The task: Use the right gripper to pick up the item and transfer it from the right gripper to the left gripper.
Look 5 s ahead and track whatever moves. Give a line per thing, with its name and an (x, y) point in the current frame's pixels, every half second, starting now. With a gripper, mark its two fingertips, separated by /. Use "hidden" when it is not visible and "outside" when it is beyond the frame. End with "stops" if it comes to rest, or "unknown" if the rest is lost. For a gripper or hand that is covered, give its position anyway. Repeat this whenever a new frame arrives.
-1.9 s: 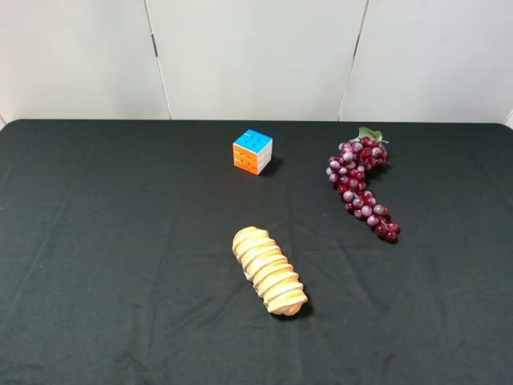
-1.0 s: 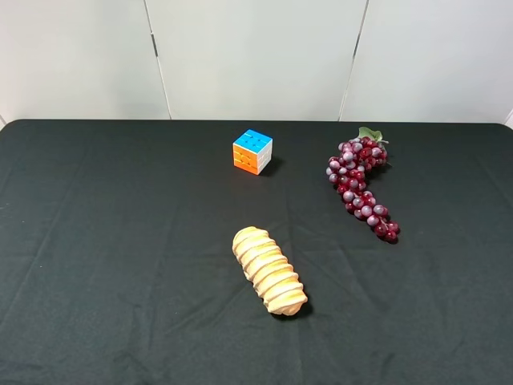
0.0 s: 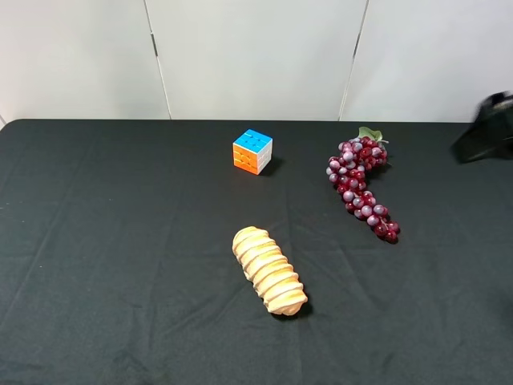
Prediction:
bunch of red grapes: (360, 182) (360, 182) (360, 182) (360, 182) (360, 182) (360, 182) (360, 182) (360, 178) (368, 168) (378, 147) (378, 106)
right gripper: (457, 159)/(510, 148) (396, 183)/(449, 161) (366, 195)/(417, 176) (353, 207)/(400, 187) (345, 216)/(390, 195) (340, 220)/(385, 199) (347, 217)/(374, 204) (354, 208)/(368, 200) (365, 184)/(378, 176) (381, 139)/(394, 132) (385, 90)/(399, 84)

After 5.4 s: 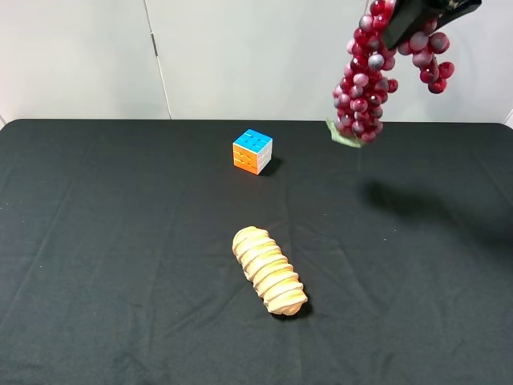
bunch of red grapes: (378, 71) (337, 75) (286, 89) (250, 107) (258, 144) (258, 155) (251, 137) (247, 121) (246, 122) (248, 120) (251, 125)
left gripper: outside outside outside outside outside outside (97, 166)/(28, 108) (190, 174)/(130, 111) (270, 173)/(212, 115) (288, 149)/(242, 112) (281, 143)/(256, 122)
right gripper: (388, 47)/(403, 42) (350, 48)/(367, 42) (300, 65)/(318, 58) (271, 85)/(288, 76) (282, 123)/(300, 113) (282, 134)/(299, 123) (273, 117)/(290, 108) (267, 101)/(285, 93) (265, 99)/(283, 90) (265, 100)/(283, 91) (264, 107)/(308, 82)

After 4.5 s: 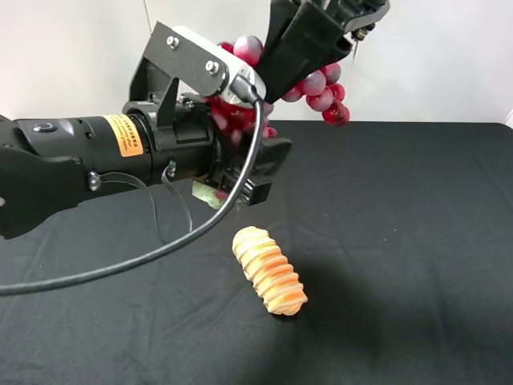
bunch of red grapes: (248, 120) (251, 125) (256, 124) (261, 118) (263, 122) (264, 124) (262, 132) (253, 159) (248, 170) stops
left gripper: (289, 148)/(244, 112) (281, 143)/(257, 122) (279, 137)/(267, 126) (284, 132)/(271, 122) (284, 132)/(271, 122) (284, 133)/(271, 123) (282, 141)/(270, 130) (278, 160)/(266, 149) (277, 166)/(265, 156) stops
right gripper: (265, 100)/(283, 91) (264, 107)/(309, 81) (268, 103)/(332, 68) (306, 93)/(380, 61) (410, 119)/(470, 97) (505, 164)/(511, 144) outside outside outside outside outside

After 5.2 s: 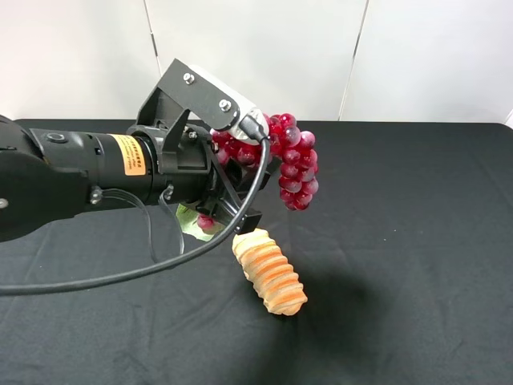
bunch of red grapes: (248, 170) (224, 159) (177, 139) (130, 118) (73, 132) (95, 176) (108, 189) (116, 189) (136, 194) stops
left gripper: (277, 166)/(265, 156) (251, 159)/(237, 150) (201, 146)/(185, 138) (151, 132)/(133, 127) (93, 143)/(76, 140) (111, 186)/(96, 182) (118, 201)/(102, 198) (123, 200)/(94, 194) (128, 194)/(70, 183) (112, 167)/(47, 155) (91, 145)/(16, 132)

